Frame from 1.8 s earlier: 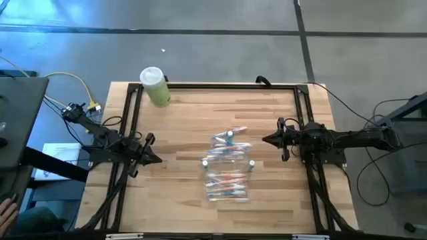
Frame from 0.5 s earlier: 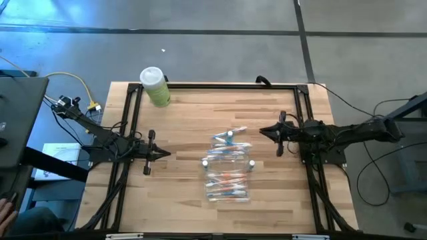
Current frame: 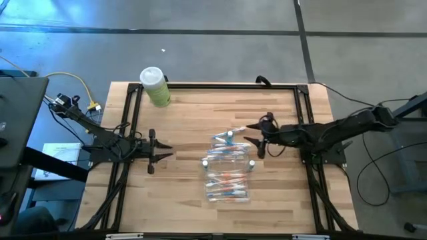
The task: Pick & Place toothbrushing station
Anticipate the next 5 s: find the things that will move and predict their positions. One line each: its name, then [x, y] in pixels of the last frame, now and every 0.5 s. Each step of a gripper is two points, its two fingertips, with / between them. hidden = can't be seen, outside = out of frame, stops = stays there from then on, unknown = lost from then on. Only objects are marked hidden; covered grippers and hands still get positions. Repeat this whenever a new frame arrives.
small blue mouthwash bottle: [230, 137] [230, 137] [230, 137] [230, 137] [230, 137] [230, 137] [230, 137] [229, 136] [231, 143] [233, 154] [229, 160]
robot's left gripper: [173, 148]/[173, 154] [177, 148]/[178, 159] [181, 149]/[181, 159] stops
robot's right gripper: [242, 137]/[245, 128] [231, 131]/[236, 123] [227, 136]/[231, 127] [226, 135]/[231, 127] [226, 136]/[231, 128] [226, 136]/[230, 129] [227, 134]/[229, 131] [227, 134]/[229, 131] [226, 138]/[228, 135] [233, 157]/[233, 153] [226, 162]/[226, 158]

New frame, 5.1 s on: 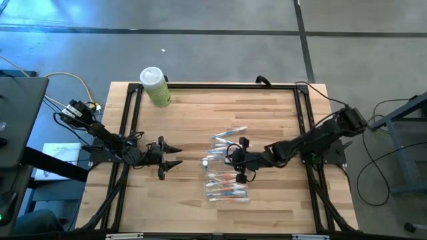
robot's right gripper: [225, 162]/[226, 158] [222, 159]/[223, 156] [222, 161]/[224, 151] [227, 170]/[227, 157] [247, 201]/[242, 189] [245, 199]/[241, 190] [244, 197]/[241, 189] [245, 191]/[241, 184] [246, 141]/[247, 133] [247, 125]/[247, 118] [243, 128]/[243, 122]

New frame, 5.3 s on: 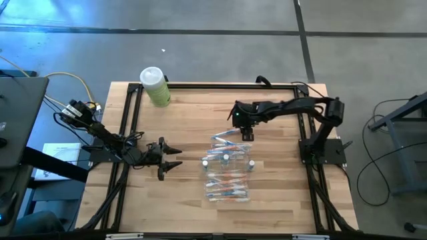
wrapped blue and white toothbrush: [230, 133] [230, 132] [230, 126] [230, 119] [226, 144] [222, 168] [219, 184] [217, 186] stops
robot's left gripper: [182, 153]/[182, 163] [182, 153]/[182, 163] [182, 153]/[182, 163] [182, 153]/[183, 163] [182, 153]/[182, 163] [185, 157]/[183, 164] [200, 168]/[199, 176] [216, 183]/[215, 191] [222, 182]/[221, 189] stops
robot's right gripper: [242, 129]/[242, 123] [243, 129]/[243, 125] [245, 126]/[245, 126] [245, 124]/[245, 123] [246, 148]/[246, 147] [239, 168]/[239, 168] [232, 169]/[232, 168] [231, 170]/[231, 170] [229, 170]/[229, 169] [226, 169]/[226, 169] [225, 169]/[225, 169]

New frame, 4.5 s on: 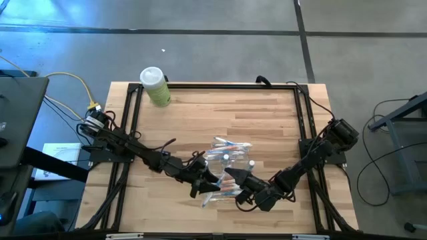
wrapped blue and white toothbrush: [214, 189] [215, 188] [215, 186] [216, 185] [216, 184] [216, 182] [216, 182] [216, 183] [217, 183] [226, 175] [240, 163]
robot's left gripper: [222, 182]/[221, 189] [222, 181]/[222, 186] [221, 184]/[221, 185] [222, 183]/[222, 184] [219, 186]/[219, 187] [215, 180]/[215, 182] [215, 180]/[215, 181] [215, 181]/[215, 181] [215, 179]/[215, 184] [214, 179]/[214, 188] [213, 181]/[213, 190]
robot's right gripper: [226, 169]/[226, 169] [225, 169]/[225, 169] [225, 172]/[225, 172] [230, 182]/[230, 179] [235, 188]/[238, 182] [223, 188]/[225, 180] [215, 183]/[216, 177] [214, 181]/[214, 179] [215, 183]/[215, 183] [227, 174]/[227, 174] [244, 157]/[244, 157]

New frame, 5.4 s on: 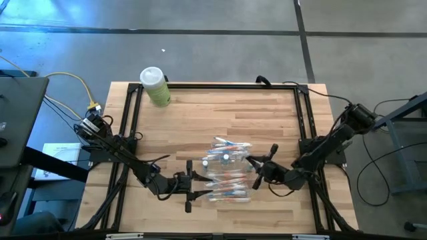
wrapped blue and white toothbrush: [245, 159] [244, 158] [242, 157] [240, 155] [239, 155] [238, 155] [237, 155] [236, 154] stops
robot's right gripper: [244, 155]/[244, 155] [244, 156]/[244, 156] [243, 155]/[243, 155] [241, 152]/[241, 152] [239, 155]/[239, 154] [238, 155]/[239, 152] [240, 178]/[239, 170] [248, 196]/[245, 190] [248, 189]/[246, 183] [245, 193]/[243, 187] [245, 192]/[242, 186]

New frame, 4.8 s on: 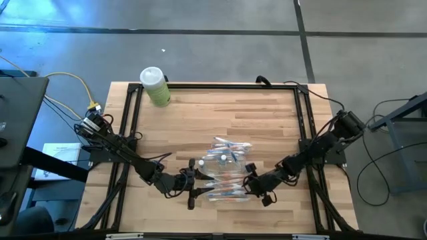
small blue mouthwash bottle: hidden hidden [252, 173] [252, 173] [252, 173] [252, 173] [252, 173] [251, 173] [251, 174] [254, 174] [258, 179]
robot's right gripper: [245, 193]/[242, 187] [249, 186]/[247, 180] [258, 182]/[258, 176] [254, 181]/[256, 176] [256, 176]/[258, 173] [256, 180]/[260, 173] [253, 182]/[258, 175] [253, 181]/[258, 174] [254, 180]/[259, 174] [258, 179]/[260, 175] [264, 182]/[267, 178]

